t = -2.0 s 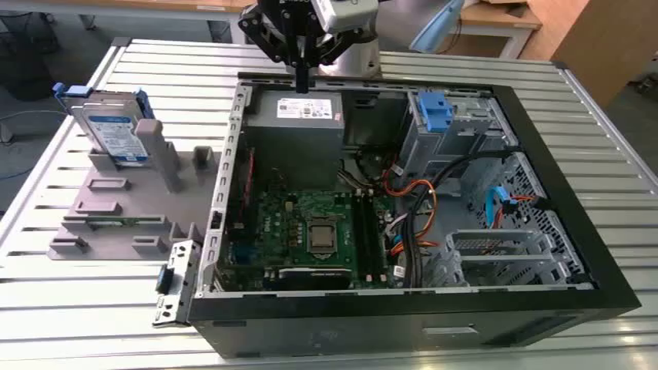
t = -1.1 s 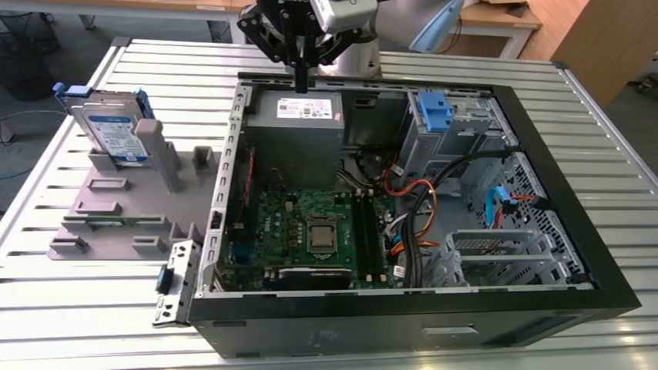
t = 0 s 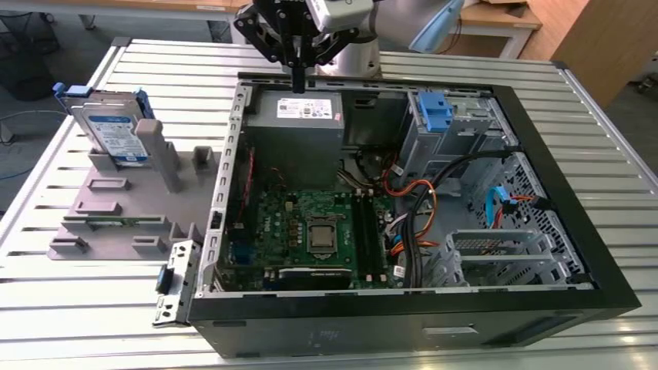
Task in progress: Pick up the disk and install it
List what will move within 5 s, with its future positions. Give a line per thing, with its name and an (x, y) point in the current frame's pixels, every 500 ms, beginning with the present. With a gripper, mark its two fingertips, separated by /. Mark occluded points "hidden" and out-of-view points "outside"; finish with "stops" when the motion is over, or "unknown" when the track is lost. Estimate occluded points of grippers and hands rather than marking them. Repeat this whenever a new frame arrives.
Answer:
gripper: (302, 88)/(302, 88) (300, 88)/(299, 88) (299, 88)/(299, 88) (297, 88)/(297, 88) (294, 88)/(293, 88) (290, 88)/(290, 88) (287, 88)/(287, 88) (284, 88)/(283, 88) stops

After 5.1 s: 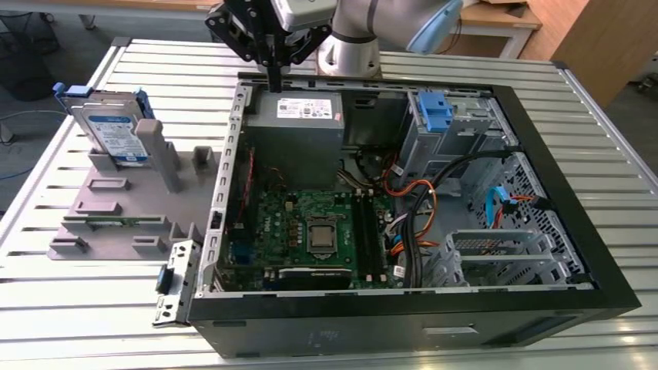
gripper: (280, 88)/(279, 88) (277, 88)/(277, 88) (274, 88)/(274, 88) (270, 88)/(270, 88) (268, 88)/(268, 88) (268, 88)/(268, 88) (267, 88)/(267, 88) (263, 87)/(263, 87) (258, 87)/(258, 87) (252, 87)/(251, 87) (244, 87)/(244, 87)

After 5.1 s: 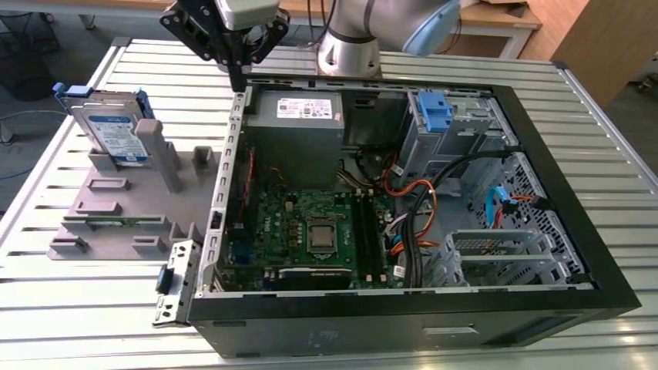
gripper: (243, 87)/(242, 87) (237, 87)/(237, 87) (230, 87)/(230, 87) (224, 87)/(223, 87) (218, 87)/(217, 87) (212, 87)/(211, 87) (205, 87)/(204, 87) (200, 87)/(199, 87) stops

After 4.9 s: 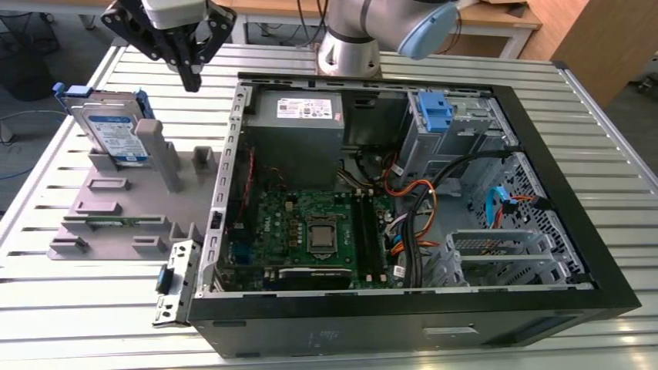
gripper: (198, 87)/(197, 87) (193, 87)/(192, 87) (187, 87)/(186, 87) (180, 88)/(179, 88) (177, 88)/(177, 88) (177, 88)/(177, 88) (177, 88)/(177, 88) (174, 88)/(173, 88) (165, 88)/(164, 88) (155, 88)/(154, 88) (148, 88)/(148, 88)

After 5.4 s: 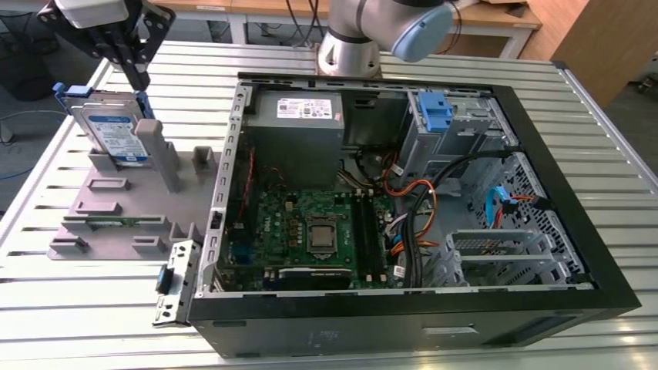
gripper: (146, 86)/(146, 86) (143, 83)/(143, 83) (139, 81)/(138, 81) (138, 81)/(138, 81) (135, 81)/(135, 81) (130, 81)/(130, 81) (130, 81)/(129, 81) (127, 81)/(127, 81) (124, 82)/(123, 82) (116, 81)/(115, 81) (111, 83)/(111, 83)

